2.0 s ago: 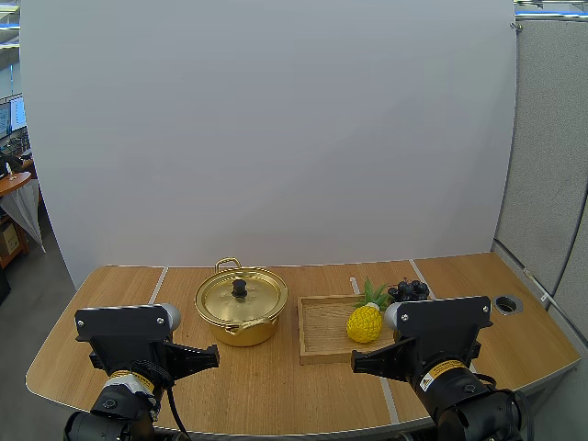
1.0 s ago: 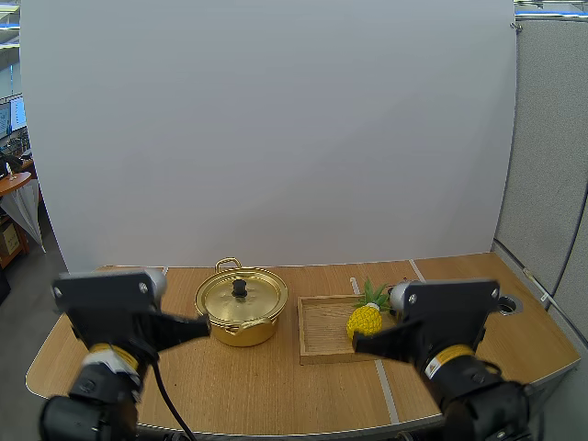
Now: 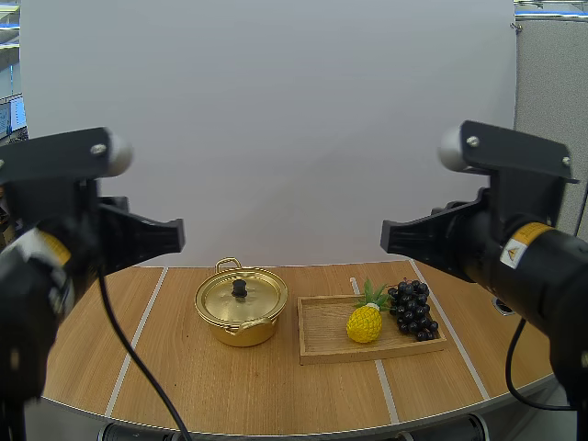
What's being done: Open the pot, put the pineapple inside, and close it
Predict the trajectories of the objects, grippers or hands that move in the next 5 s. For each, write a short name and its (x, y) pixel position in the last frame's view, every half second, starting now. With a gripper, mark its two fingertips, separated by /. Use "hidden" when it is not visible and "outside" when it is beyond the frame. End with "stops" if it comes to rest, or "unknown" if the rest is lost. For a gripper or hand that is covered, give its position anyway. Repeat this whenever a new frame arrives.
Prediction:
gold pot lid with black knob: (241, 296) (241, 296) (241, 296) (241, 296) (241, 296) (241, 296) (240, 295) (238, 282) (228, 201) (192, 58) (160, 0)
left gripper: (116, 200)/(123, 200) (166, 228)/(173, 228) (190, 248)/(213, 255) (198, 259)/(242, 273) (215, 263)/(249, 272) (225, 287)/(251, 293) (231, 291)/(245, 295) (230, 277)/(244, 281) (219, 195)/(235, 200) (188, 65)/(208, 72) outside
right gripper: (447, 207)/(453, 208) (422, 236)/(428, 236) (397, 259)/(428, 261) (379, 275)/(442, 279) stops

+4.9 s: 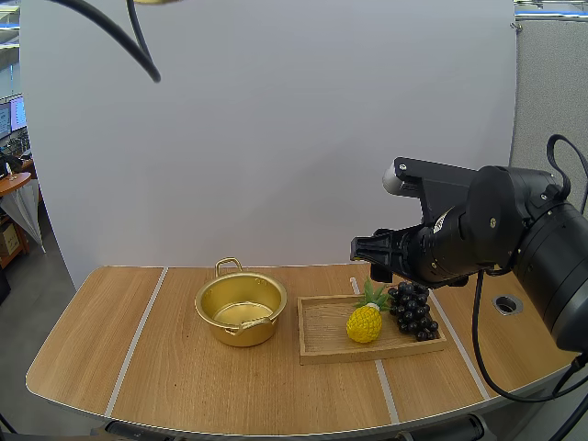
yellow toy pineapple: (367, 315) (367, 315) (367, 315) (367, 315) (367, 315) (367, 315) (367, 315) (366, 315) (363, 302) (358, 279) (335, 243)
right gripper: (376, 275)/(443, 279) (375, 274)/(442, 280) (370, 272)/(435, 283) (363, 274)/(416, 289) (365, 275)/(415, 291) (352, 293)/(398, 307) (350, 303)/(393, 315) (346, 314)/(385, 325) (342, 306)/(380, 316) (338, 285)/(376, 295) (315, 253)/(357, 259)

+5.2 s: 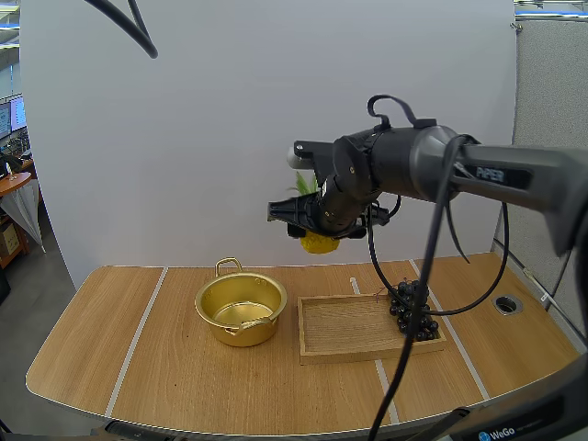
yellow toy pineapple: (315, 220) (333, 198) (296, 204) (266, 237) (238, 260) (237, 275) (239, 291) (241, 306) stops
right gripper: (295, 233)/(341, 236) (311, 214)/(361, 218) (280, 225)/(326, 219) (252, 256)/(295, 249) (226, 280)/(265, 273) (225, 294)/(262, 288) (226, 305)/(263, 299) (228, 317)/(264, 309) (225, 296)/(267, 285) (230, 263)/(277, 250) (271, 264)/(327, 248)

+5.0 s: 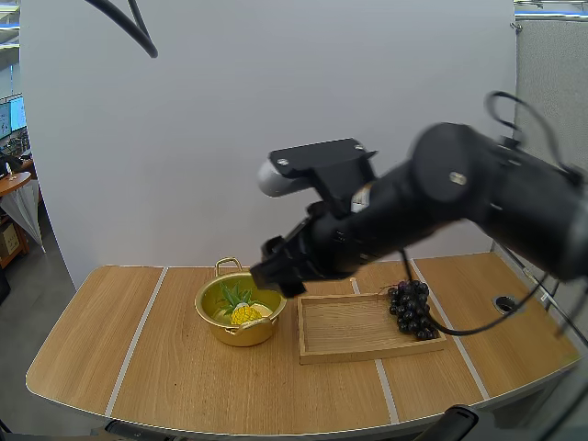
gold pot lid with black knob: hidden hidden hidden hidden hidden (185, 17) (208, 130) (219, 205) (229, 267) (234, 277) (236, 283)
left gripper: outside outside outside outside outside outside (197, 120)/(214, 127) (209, 197)/(225, 203) (221, 260)/(235, 266) (226, 270)/(240, 276) (228, 277)/(242, 282)
right gripper: (271, 264)/(327, 248) (331, 301)/(373, 265) (369, 286)/(409, 255) (372, 300)/(411, 270) stops

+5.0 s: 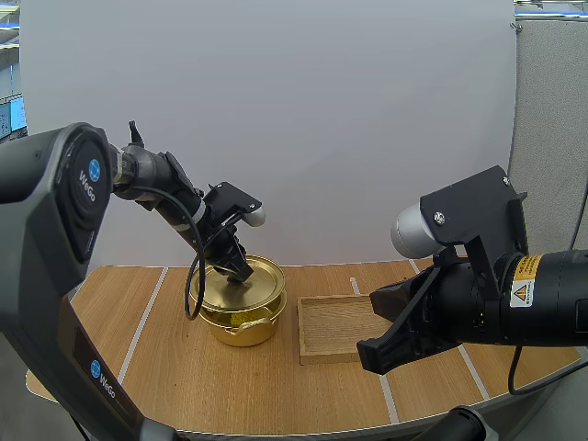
gold pot lid with black knob: (236, 283) (240, 298) stops
left gripper: (228, 277)/(242, 282) (231, 290)/(244, 296) (227, 289)/(249, 296) (223, 257)/(253, 264) (219, 177)/(255, 182) (196, 104)/(239, 109) (145, 39)/(196, 48) (117, 62)/(180, 83) (132, 168)/(196, 194) (155, 202)/(195, 213) (168, 242)/(184, 246)
right gripper: (372, 300)/(411, 270) (373, 300)/(412, 270) (373, 300)/(412, 270) (373, 300)/(412, 270) (373, 300)/(412, 270) (372, 300)/(411, 270) (371, 300)/(411, 270) (376, 296)/(413, 272) (392, 271)/(418, 259) (402, 250)/(421, 246) (406, 272)/(415, 270)

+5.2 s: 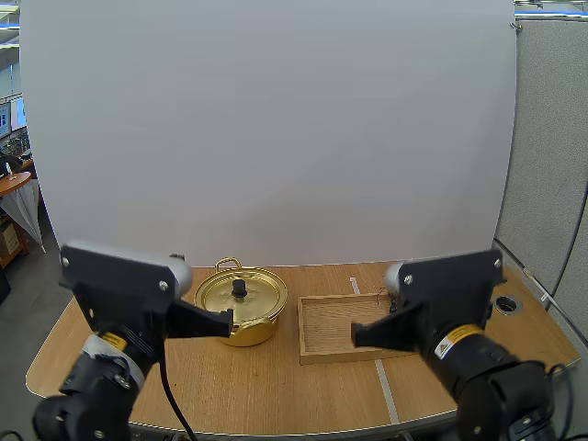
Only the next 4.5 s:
left gripper: (173, 258)/(180, 259) (172, 271)/(179, 272) (171, 283)/(177, 284) (170, 293)/(176, 294) (164, 310)/(169, 311) stops
right gripper: (408, 280)/(413, 279) (407, 293)/(413, 292) (407, 306)/(412, 305) (406, 316)/(412, 315) stops

